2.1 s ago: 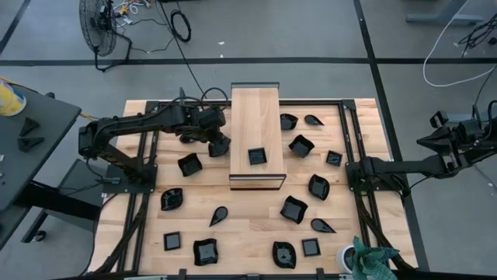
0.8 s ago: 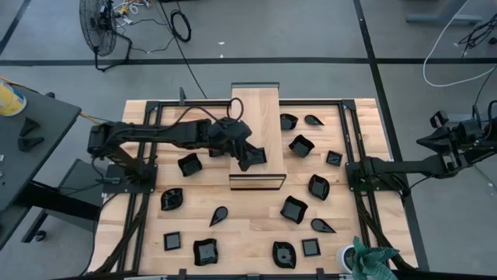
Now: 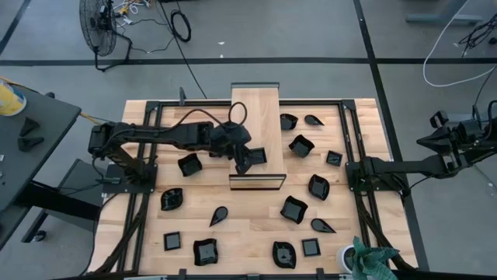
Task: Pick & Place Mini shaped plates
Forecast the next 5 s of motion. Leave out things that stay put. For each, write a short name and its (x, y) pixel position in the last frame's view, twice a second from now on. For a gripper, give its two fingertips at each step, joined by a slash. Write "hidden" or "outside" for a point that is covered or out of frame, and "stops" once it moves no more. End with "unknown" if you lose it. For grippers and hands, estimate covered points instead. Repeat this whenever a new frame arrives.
robot's left gripper: (253, 153)/(255, 157) (236, 143)/(238, 147) (209, 130)/(213, 133) (202, 123)/(209, 128) (202, 123)/(209, 129) (204, 131)/(212, 137) (208, 136)/(215, 140) (208, 139)/(214, 143) (212, 141)/(218, 145) stops

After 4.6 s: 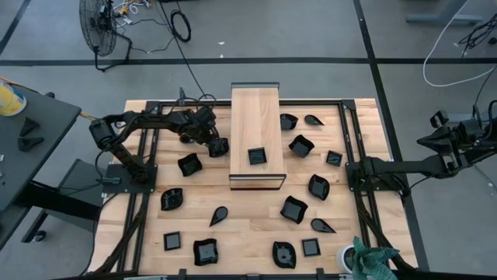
black leaf-shaped dish: (219, 147) (220, 148) (222, 151) (218, 149) (216, 133) (227, 119) (239, 117) (245, 121) (252, 124) (256, 131) (256, 132)
robot's left gripper: (213, 142)/(216, 144) (215, 144)/(216, 144) (217, 147)/(217, 147) (213, 143)/(213, 143) (205, 128)/(205, 128) (220, 109)/(220, 109) (239, 106)/(239, 106) (250, 113)/(250, 113) (251, 113)/(251, 113) (254, 124)/(254, 124) (252, 123)/(252, 123)

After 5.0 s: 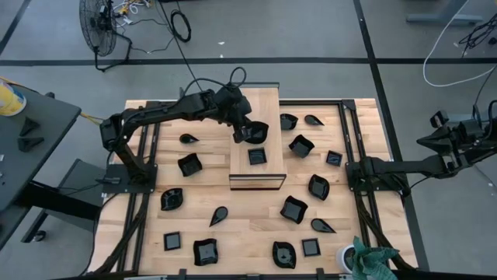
robot's left gripper: (252, 123)/(252, 123) (250, 124)/(250, 124) (250, 124)/(250, 124) (250, 124)/(251, 125) (251, 125)/(251, 126) (250, 122)/(251, 127) (260, 124)/(261, 128) (259, 141)/(259, 141) (262, 153)/(262, 154) (262, 160)/(262, 160) (261, 159)/(261, 159)

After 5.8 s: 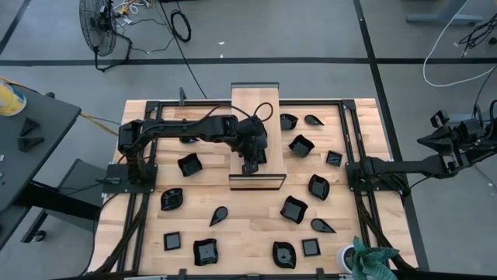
robot's left gripper: (262, 161)/(262, 161) (262, 163)/(262, 163) (262, 164)/(262, 164) (264, 151)/(264, 151) (258, 127)/(259, 127) (262, 130)/(262, 130) (265, 135)/(265, 135) (260, 137)/(260, 137) (254, 141)/(254, 141) (250, 143)/(250, 143) (248, 143)/(248, 143)

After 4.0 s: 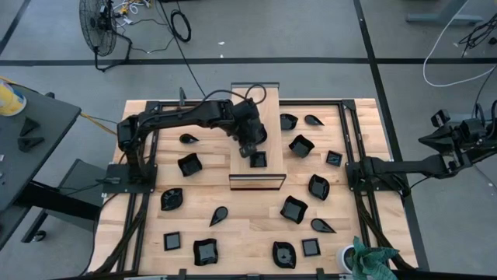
robot's left gripper: (254, 141)/(254, 141) (250, 143)/(250, 143) (248, 143)/(248, 143) (246, 141)/(246, 141) (250, 140)/(250, 140) (242, 126)/(242, 126) (224, 121)/(226, 124) (210, 128)/(215, 136) (195, 137)/(200, 145) (189, 138)/(191, 147) (187, 139)/(189, 147)

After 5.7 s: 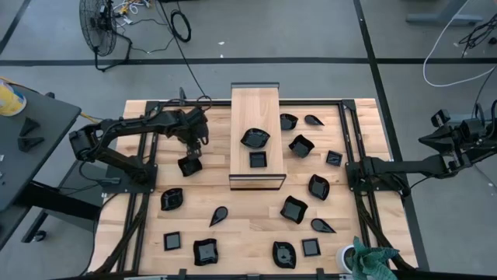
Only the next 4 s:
black teardrop dish: (188, 138) (188, 138) (188, 138) (188, 138) (188, 140) (190, 140) (195, 127) (202, 114) (208, 109)
robot's left gripper: (199, 137)/(201, 145) (195, 138)/(197, 146) (196, 140)/(197, 147) (195, 140)/(196, 143) (197, 143)/(197, 143) (199, 143)/(199, 143) (206, 128)/(206, 128) (220, 110)/(220, 110) (236, 102)/(236, 102)

